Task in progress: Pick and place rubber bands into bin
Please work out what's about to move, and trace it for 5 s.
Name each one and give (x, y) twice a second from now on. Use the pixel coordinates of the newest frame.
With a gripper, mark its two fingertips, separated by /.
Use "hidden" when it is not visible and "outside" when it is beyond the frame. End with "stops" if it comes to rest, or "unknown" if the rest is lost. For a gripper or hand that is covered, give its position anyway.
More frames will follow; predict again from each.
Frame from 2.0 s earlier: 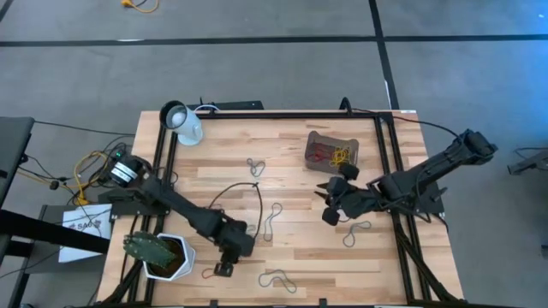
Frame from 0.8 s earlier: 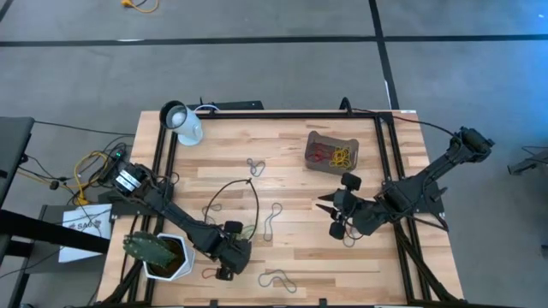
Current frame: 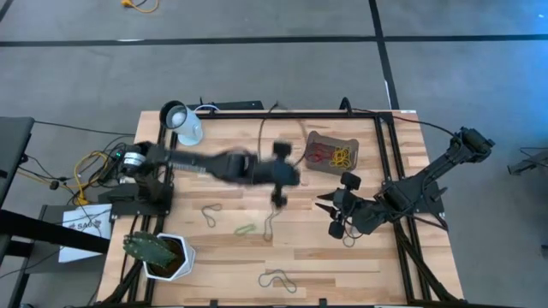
red rubber band: (277, 204) (309, 153) (314, 148) (315, 153) stops
robot's left gripper: (298, 171)/(298, 171) (316, 137)/(316, 137) (313, 144)/(313, 144) (316, 148)/(316, 150) (305, 132)/(306, 135) (249, 106)/(250, 109) (256, 141)/(257, 144) (260, 156)/(261, 158) (257, 160)/(258, 162) (251, 164)/(252, 166) (254, 167)/(255, 170)
robot's right gripper: (316, 203)/(318, 197) (317, 199)/(319, 193) (320, 189)/(322, 183) (320, 183)/(322, 178) (329, 174)/(332, 169) (364, 146)/(369, 142) (344, 181)/(346, 177) (341, 191)/(340, 186) (336, 175)/(338, 171) (334, 167)/(336, 163) (334, 159)/(336, 155)

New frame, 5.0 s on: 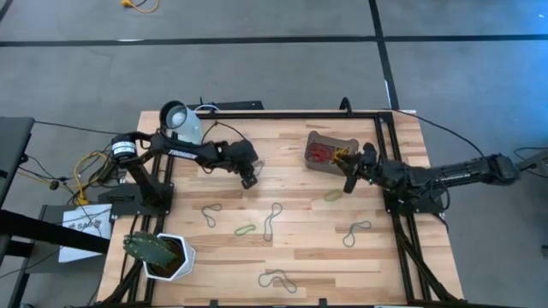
blue rubber band: (256, 167) (256, 167) (265, 165) (296, 149) (319, 147) (327, 154) stops
robot's left gripper: (254, 167)/(255, 170) (253, 167)/(254, 169) (271, 161)/(271, 161) (308, 135)/(308, 135) (323, 138)/(323, 138) (328, 151)/(328, 151) (329, 152)/(329, 152) (331, 153)/(331, 153) (330, 150)/(331, 153) (311, 130)/(311, 135) (246, 120)/(248, 125)
robot's right gripper: (334, 159)/(336, 155) (333, 159)/(335, 156) (332, 161)/(334, 157) (334, 158)/(336, 154) (340, 149)/(342, 145) (341, 149)/(343, 144) (339, 151)/(341, 146) (339, 151)/(341, 146) (339, 151)/(341, 146) (345, 158)/(347, 153) (354, 158)/(356, 153)

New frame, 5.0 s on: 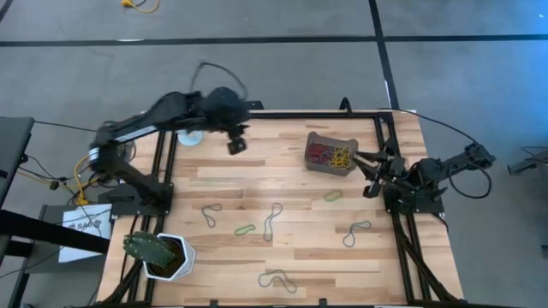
blue rubber band: (211, 214) (211, 214) (211, 214) (211, 214) (248, 193) (286, 172) (324, 151) (325, 153) stops
robot's left gripper: (246, 120)/(248, 125) (220, 176)/(222, 179) (208, 204)/(209, 207) (204, 205)/(206, 208) (224, 199)/(224, 199) (279, 151)/(279, 151) (326, 145)/(326, 145) (336, 148)/(336, 149) (333, 148)/(333, 148) (333, 152)/(333, 152) (328, 152)/(328, 152)

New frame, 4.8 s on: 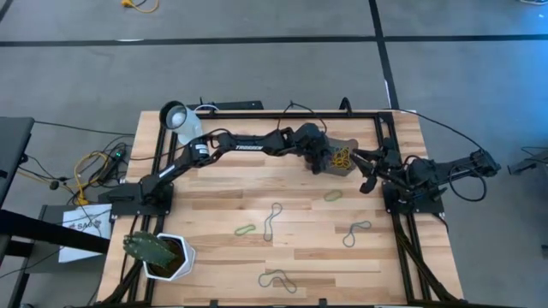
robot's left gripper: (330, 152)/(330, 152) (331, 150)/(331, 150) (329, 149)/(329, 150) (328, 146)/(329, 151) (286, 132)/(287, 138) (243, 152)/(245, 158) (263, 192)/(265, 197) (278, 199)/(280, 204) (276, 205)/(277, 210) (267, 203)/(267, 208) (274, 202)/(275, 207)
robot's right gripper: (351, 154)/(353, 150) (351, 154)/(353, 149) (351, 154)/(353, 149) (351, 154)/(353, 150) (353, 170)/(354, 164) (355, 169)/(357, 164) (355, 161)/(357, 156) stops

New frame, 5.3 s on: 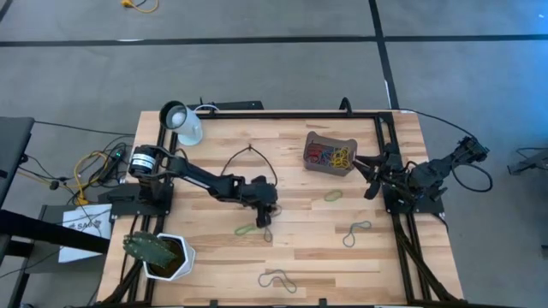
blue rubber band: (271, 222) (271, 222) (275, 215) (294, 181) (325, 151) stops
robot's left gripper: (276, 203)/(277, 209) (278, 204)/(279, 210) (278, 204)/(278, 204) (308, 160)/(308, 160) (329, 140)/(329, 140) (332, 148)/(332, 148) (329, 150)/(330, 150) (328, 149)/(329, 153) (323, 137)/(323, 142) (289, 148)/(289, 153) (240, 158)/(242, 163)

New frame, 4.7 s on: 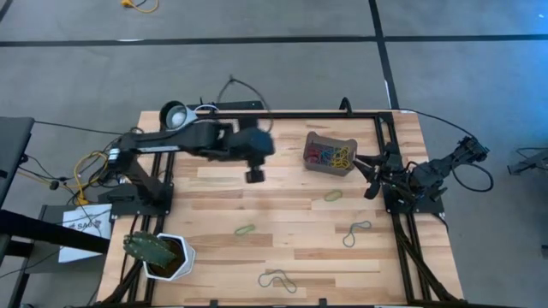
robot's left gripper: (268, 147)/(268, 152) (237, 175)/(239, 179) (261, 222)/(260, 227) (276, 242)/(275, 247) (274, 253)/(273, 257) (279, 268)/(277, 273) (280, 265)/(278, 269) (278, 270)/(277, 274) (276, 270)/(275, 275) (270, 268)/(269, 272) (273, 267)/(273, 267)
robot's right gripper: (354, 160)/(356, 156) (348, 186)/(348, 181) (347, 176)/(349, 171) (348, 168)/(349, 163) (347, 173)/(348, 169) (347, 174)/(348, 169) (346, 175)/(347, 171) stops

